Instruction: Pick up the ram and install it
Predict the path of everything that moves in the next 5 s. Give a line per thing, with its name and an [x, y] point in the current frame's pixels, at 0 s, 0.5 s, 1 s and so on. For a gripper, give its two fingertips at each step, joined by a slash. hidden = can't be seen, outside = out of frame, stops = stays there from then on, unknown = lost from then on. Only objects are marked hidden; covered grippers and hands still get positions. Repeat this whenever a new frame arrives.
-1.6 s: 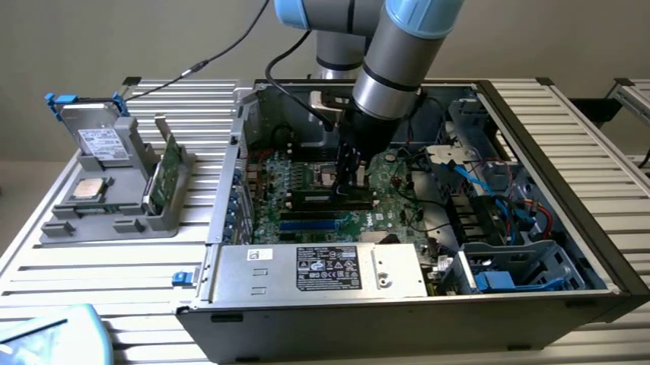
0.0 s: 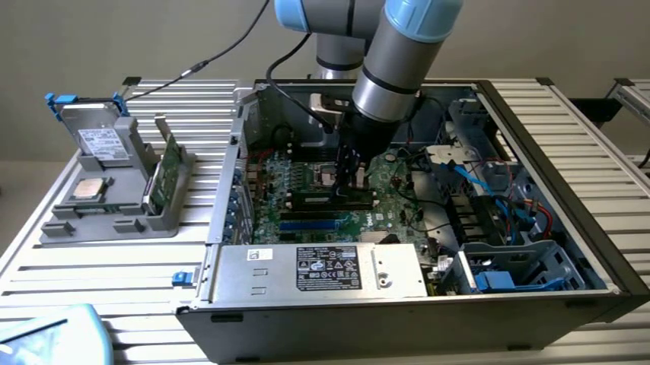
gripper: [336, 198]/[336, 200] [336, 198]/[336, 200] [336, 198]/[336, 200] [335, 194]/[336, 203] [335, 190]/[337, 206] [336, 186]/[339, 205] [341, 185]/[344, 203] [339, 181]/[342, 200] stops

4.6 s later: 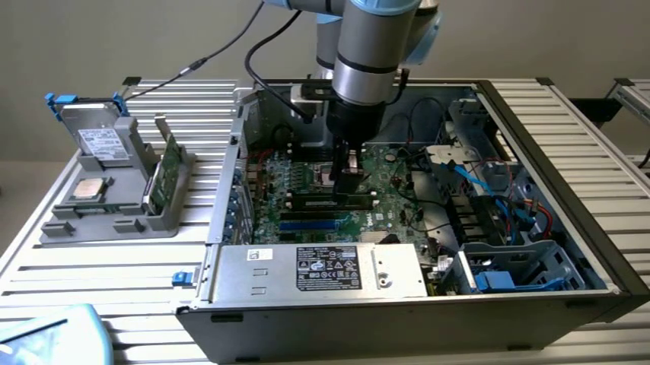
gripper: [336, 180]/[338, 199] [337, 180]/[339, 197] [337, 186]/[338, 192] [337, 189]/[338, 189] [337, 189]/[338, 189] [337, 189]/[338, 189] [338, 189]/[338, 189] [347, 189]/[347, 189] [353, 189]/[353, 190] [353, 193]/[353, 193] [352, 195]/[352, 195]

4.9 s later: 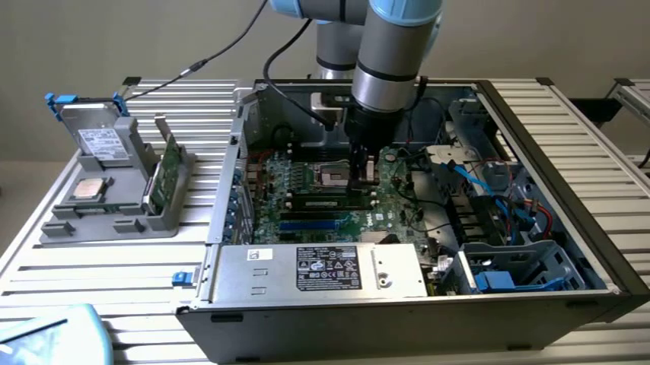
gripper: [352, 195]/[352, 195] [352, 193]/[352, 193] [347, 191]/[347, 191] [338, 191]/[338, 191] [330, 191]/[330, 192] [329, 192]/[329, 193] [329, 194]/[329, 194] [329, 196]/[329, 196] [328, 195]/[328, 195] [328, 192]/[328, 192] [332, 189]/[332, 190]

